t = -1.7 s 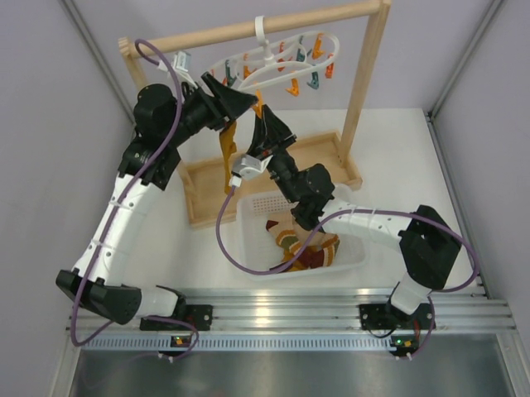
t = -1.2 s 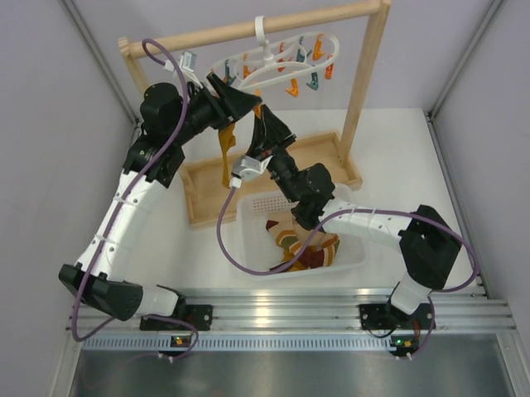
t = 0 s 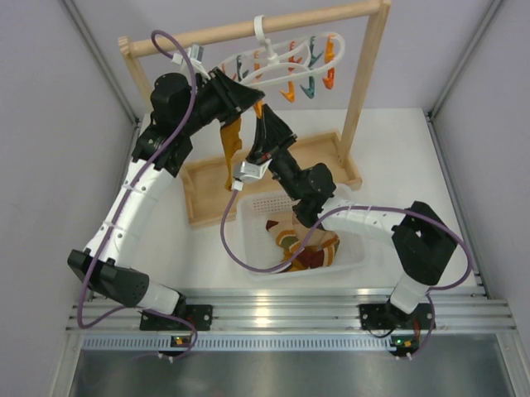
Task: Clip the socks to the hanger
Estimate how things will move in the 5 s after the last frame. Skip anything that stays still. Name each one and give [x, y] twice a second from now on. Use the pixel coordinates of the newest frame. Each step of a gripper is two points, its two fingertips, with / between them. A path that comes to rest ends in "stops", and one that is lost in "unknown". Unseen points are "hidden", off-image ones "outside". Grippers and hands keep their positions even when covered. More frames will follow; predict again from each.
mustard sock: [296, 252] [296, 252] [296, 252] [296, 252] [296, 252] [296, 251] [296, 250] [296, 250] [296, 250] [296, 237] [302, 221]
beige striped sock: [289, 237] [289, 237] [289, 238] [290, 238] [292, 236] [299, 230] [305, 225] stops
beige striped sock: [319, 244] [319, 244] [319, 244] [319, 245] [320, 244] [325, 240] [330, 237] stops
robot's right gripper: [259, 109]/[262, 107] [274, 144]/[283, 127] [304, 212]/[307, 195] [301, 236]/[301, 221] [296, 246]/[296, 235] [324, 215]/[325, 214] [317, 222]/[319, 207] [295, 257]/[289, 247] [290, 270]/[283, 261] [286, 260]/[285, 260] [314, 200]/[314, 199]

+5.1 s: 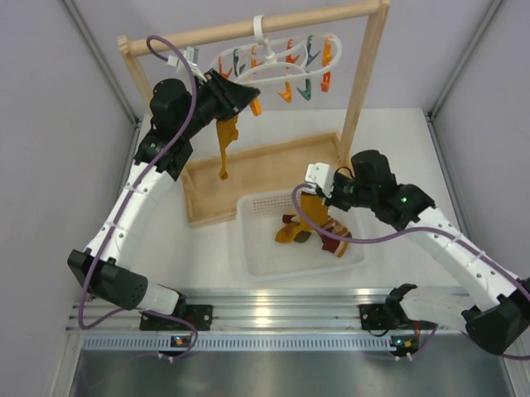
mustard sock: [306, 218] [313, 218] [319, 218] [318, 218] [317, 219] [320, 224] [322, 230] [318, 236] [315, 235] [313, 232] [313, 226]
robot's right gripper: [320, 194]/[321, 193] [342, 152]/[343, 151] [318, 204]/[318, 203] [288, 230]/[292, 211] [305, 204]/[316, 197] [301, 222]/[313, 218] [295, 245]/[301, 235] [295, 246]/[299, 235] [293, 254]/[296, 244] [294, 256]/[296, 249] [296, 238]/[297, 237]

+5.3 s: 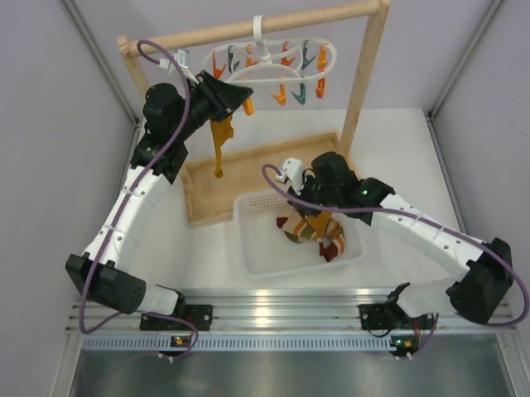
mustard sock: [316, 216] [285, 176] [261, 163] [261, 149] [257, 147] [256, 143] [256, 144] [257, 143] [254, 143] [256, 135] [254, 138]
robot's left gripper: [246, 92]/[249, 90] [248, 93]/[251, 91] [246, 93]/[250, 90] [243, 91]/[248, 88] [246, 92]/[251, 88] [245, 91]/[251, 88] [246, 91]/[252, 87] [247, 91]/[253, 87] [247, 90]/[253, 87] [244, 99]/[257, 90] [229, 117]/[252, 103]
robot's right gripper: [295, 205]/[295, 204] [288, 154]/[288, 153] [271, 132]/[272, 131] [271, 118]/[272, 117] [263, 121]/[264, 120] [262, 117]/[263, 116] [261, 113]/[262, 112] [259, 110]/[260, 110] [258, 110]/[259, 109] [255, 103]/[257, 103] [257, 104]/[258, 103]

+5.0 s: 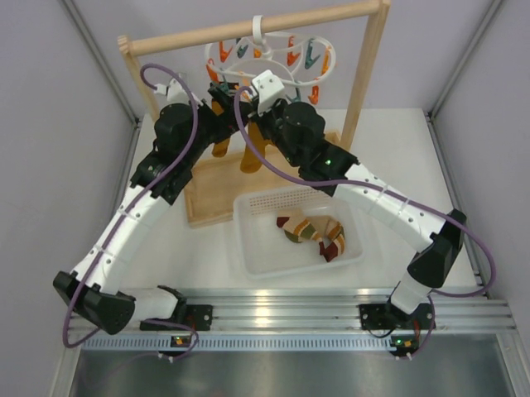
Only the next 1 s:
mustard sock: [254, 138] [245, 126] [249, 128]
robot's left gripper: [227, 120]/[251, 106] [226, 166]/[253, 169] [196, 180]/[224, 194]
robot's right gripper: [257, 104]/[258, 103] [259, 132]/[283, 116] [317, 169]/[347, 149]

